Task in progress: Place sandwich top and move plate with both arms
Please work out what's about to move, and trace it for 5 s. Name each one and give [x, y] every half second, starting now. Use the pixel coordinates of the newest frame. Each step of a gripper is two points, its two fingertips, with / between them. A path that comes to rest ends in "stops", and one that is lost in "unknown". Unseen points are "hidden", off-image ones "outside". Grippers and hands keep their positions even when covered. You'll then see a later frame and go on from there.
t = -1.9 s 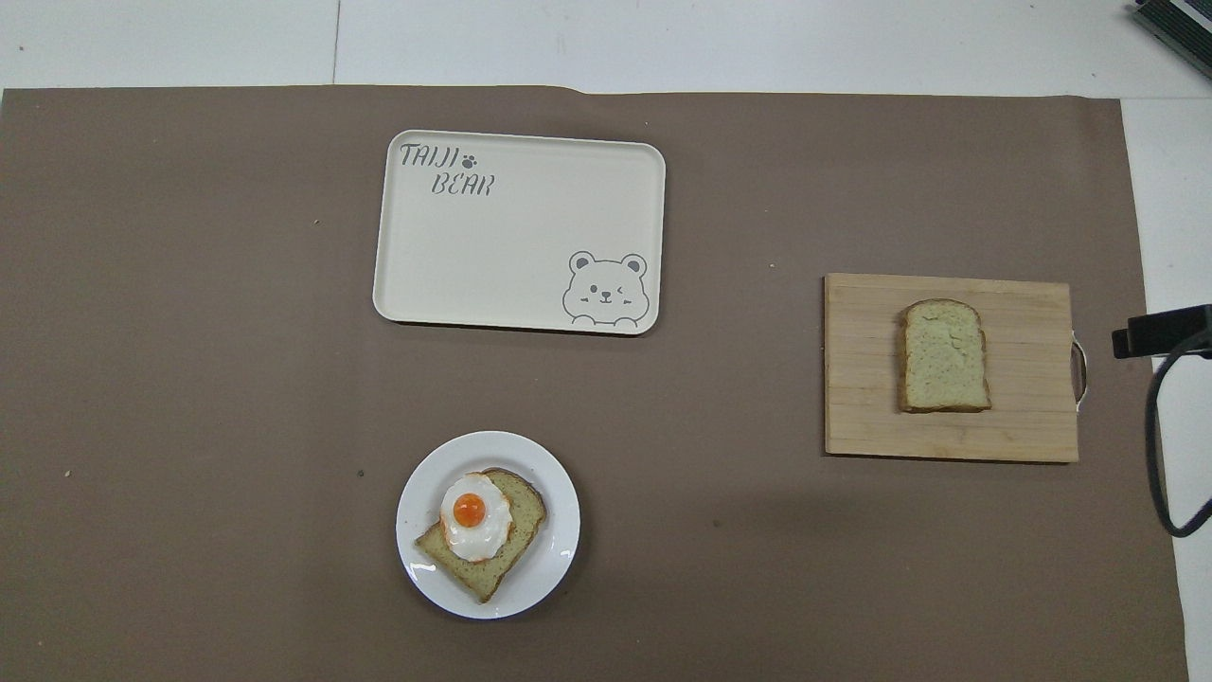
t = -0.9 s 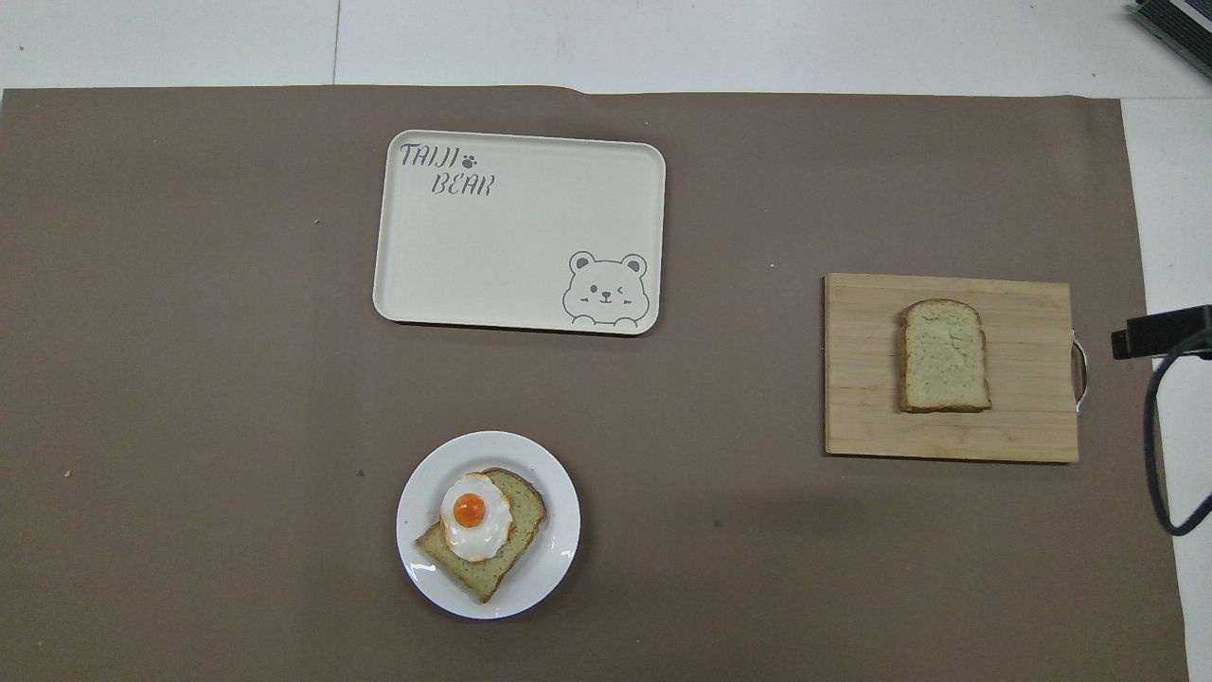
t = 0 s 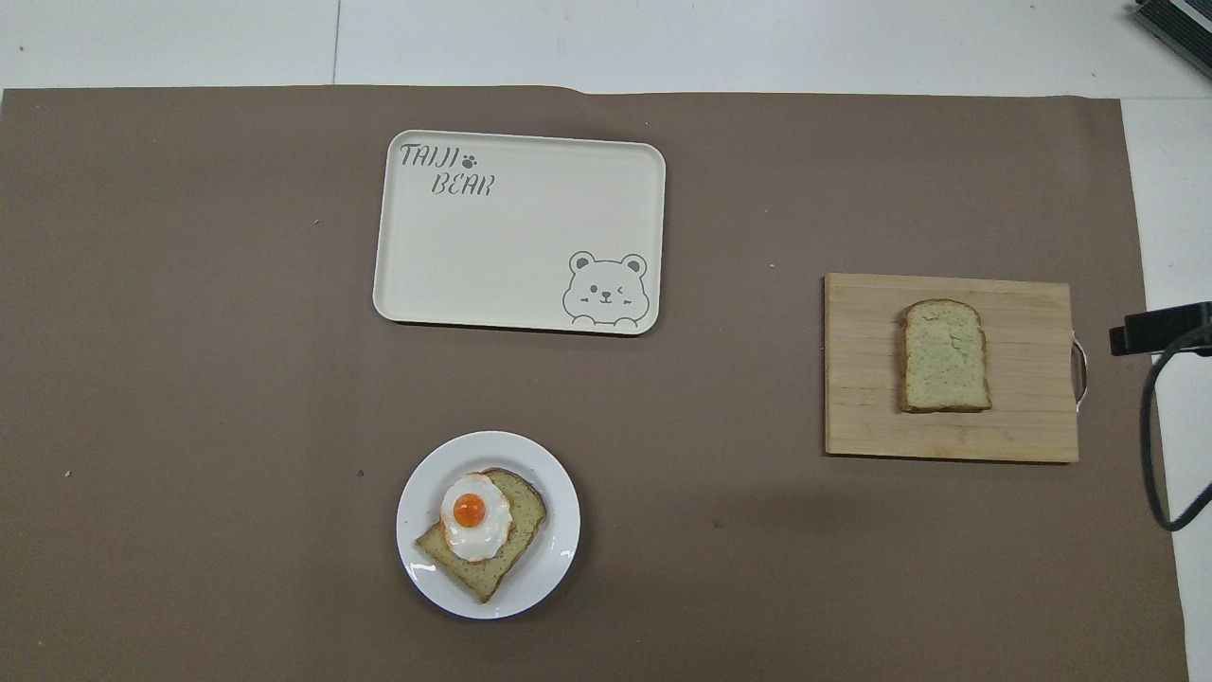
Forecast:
robot's right gripper: outside/[1121, 342] outside/[1122, 342] outside/[1119, 335] outside/[1114, 328] [1202, 310]/[1096, 310] [1095, 303]/[1010, 303] [1053, 317]/[984, 322] [1027, 347]/[968, 352] [1006, 356]/[949, 357] [976, 356]/[954, 357] [966, 355]/[961, 355]

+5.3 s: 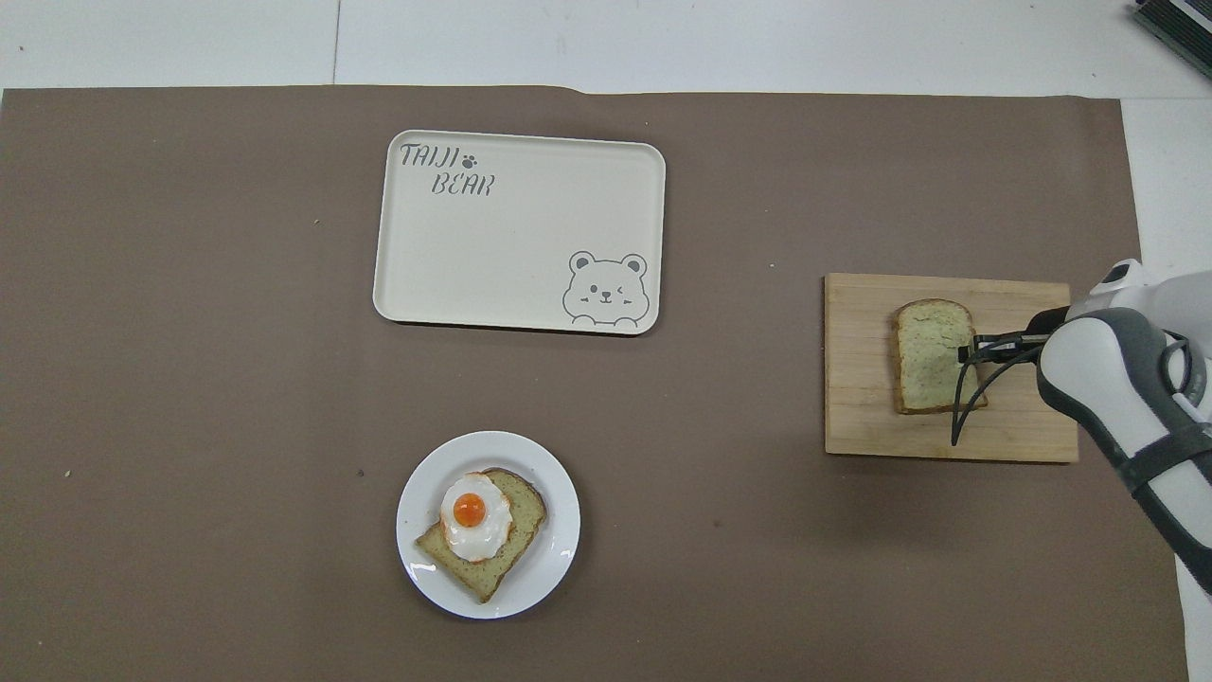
plain bread slice: [936, 356] [928, 355] [930, 354] [892, 362] [800, 378] [694, 400] [603, 436] [535, 465] [481, 496] [475, 508] [480, 509]
robot's right gripper: [965, 355]/[960, 355] [959, 347]/[955, 347] [971, 347]/[967, 348] [923, 354]/[918, 355] [832, 370]/[827, 370] [723, 392]/[718, 392] [629, 439]/[623, 439] [553, 465]/[548, 465] [510, 497]/[505, 497] [513, 508]/[508, 508] [555, 490]/[501, 484]

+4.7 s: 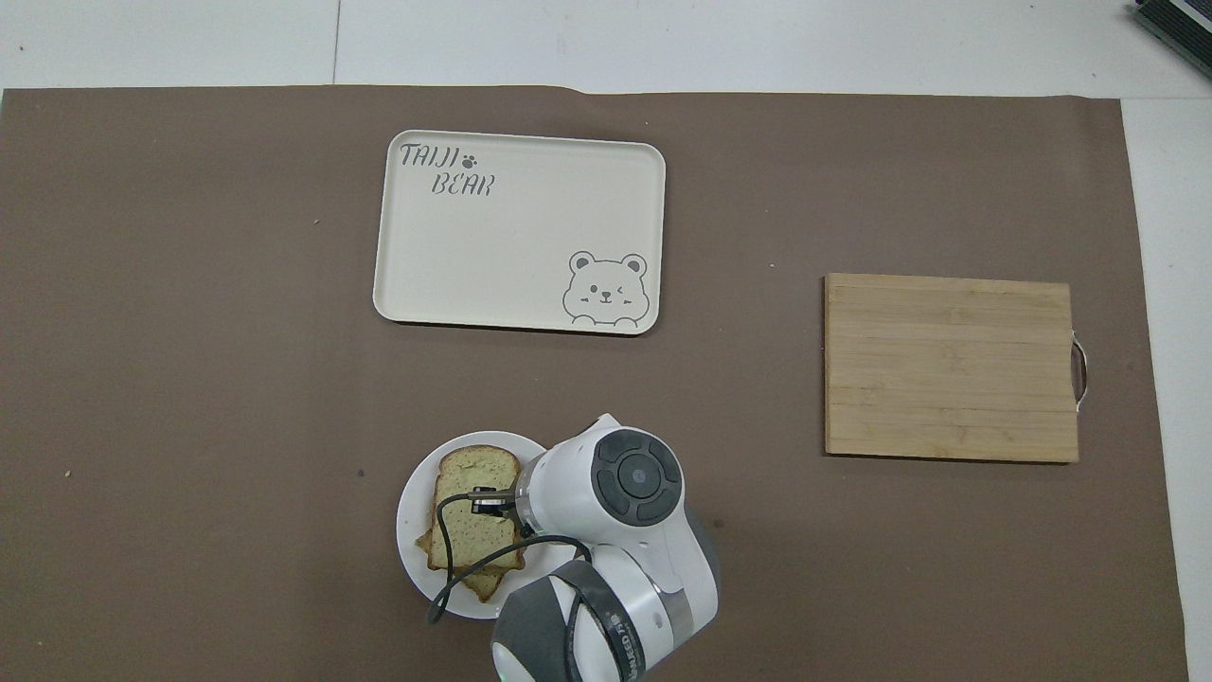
robot's left gripper: outside outside outside [97, 455]/outside [258, 457]/[185, 444] [343, 461]/[292, 452] [362, 487]/[334, 474] [383, 493]/[361, 481] [402, 496]/[381, 486] [408, 502]/[390, 493] [411, 507]/[396, 500]
robot's right gripper: [522, 508]/[503, 507] [573, 477]/[505, 470] [629, 411]/[560, 404] [736, 361]/[661, 352] [799, 337]/[719, 325] [914, 325]/[825, 301] [1004, 318]/[913, 282] [1150, 327]/[1046, 299] [1176, 325]/[1070, 314] [1173, 334]/[1067, 324] [1183, 331]/[1075, 332]

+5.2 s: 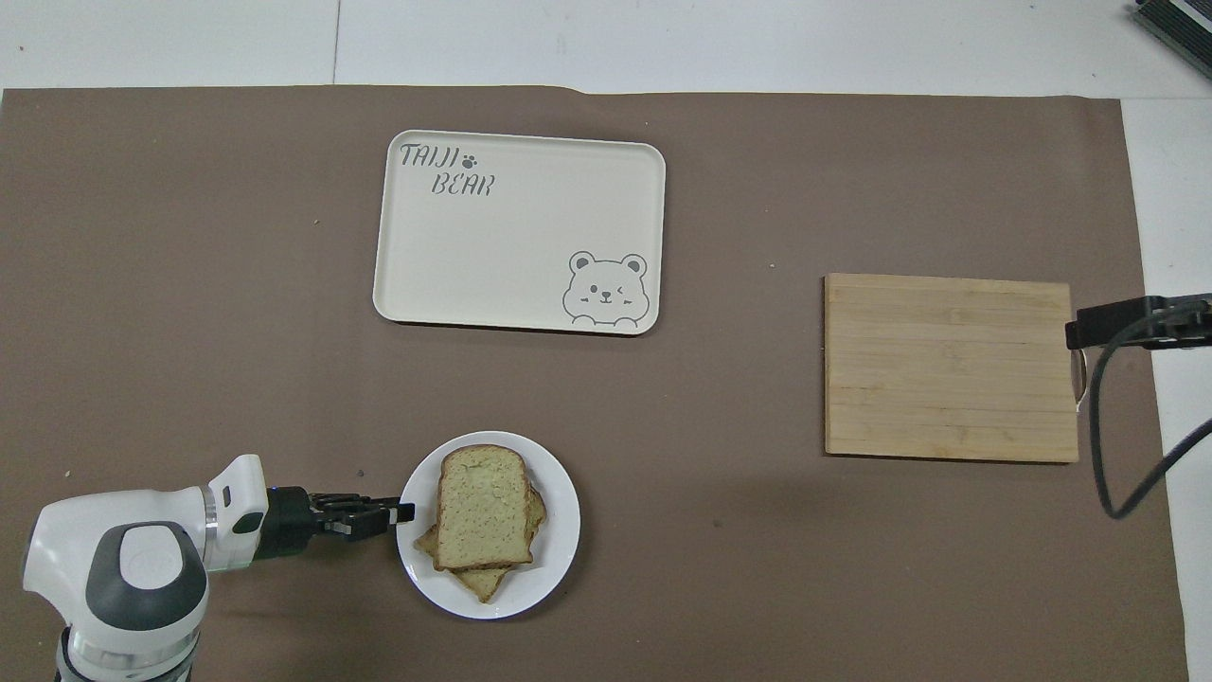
plain bread slice: [483, 508] [483, 508] [483, 508] [489, 506] [506, 501] [503, 432] [490, 325] [497, 251] [525, 213] [530, 204] [541, 209]
round white plate: [487, 525] [487, 525] [487, 525] [493, 525] [506, 518] [505, 451] [491, 344] [499, 272] [527, 234] [533, 224] [544, 226]
bread slice with fried egg: [481, 532] [481, 532] [481, 532] [485, 533] [498, 528] [498, 461] [486, 353] [493, 281] [522, 242] [529, 232] [540, 233]
robot's left gripper: [411, 507]/[399, 502] [413, 507]/[403, 503] [417, 509]/[411, 507] [417, 510]/[415, 509] [431, 511]/[430, 511] [423, 435]/[422, 434] [409, 335]/[408, 336] [417, 276]/[416, 277] [452, 224]/[451, 225] [463, 225]/[461, 226] [478, 229]/[473, 232]
robot's right gripper: [1183, 337]/[1076, 337] [1186, 340]/[1076, 342] [1183, 362]/[1074, 364] [1202, 365]/[1090, 366] stops

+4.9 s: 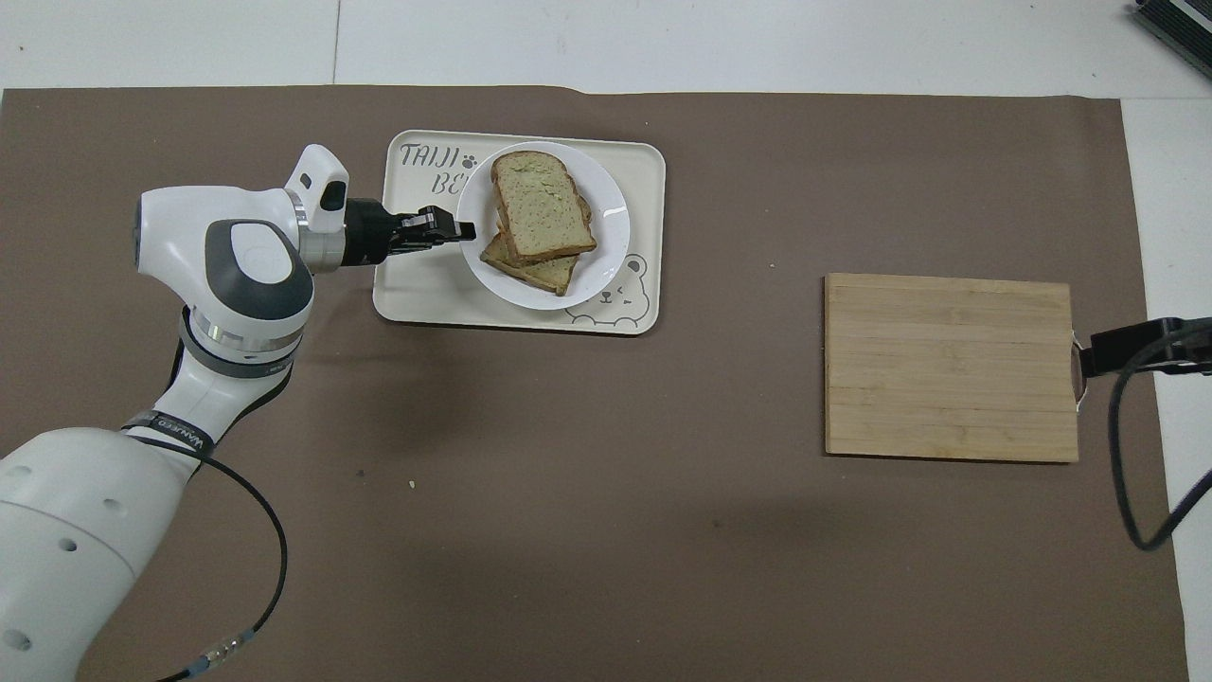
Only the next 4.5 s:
robot's left gripper: [473, 228]/[469, 230] [484, 226]/[459, 237] [459, 219]/[415, 230] [377, 232]/[313, 227] [181, 252]/[88, 234] [14, 322]/outside outside outside stops

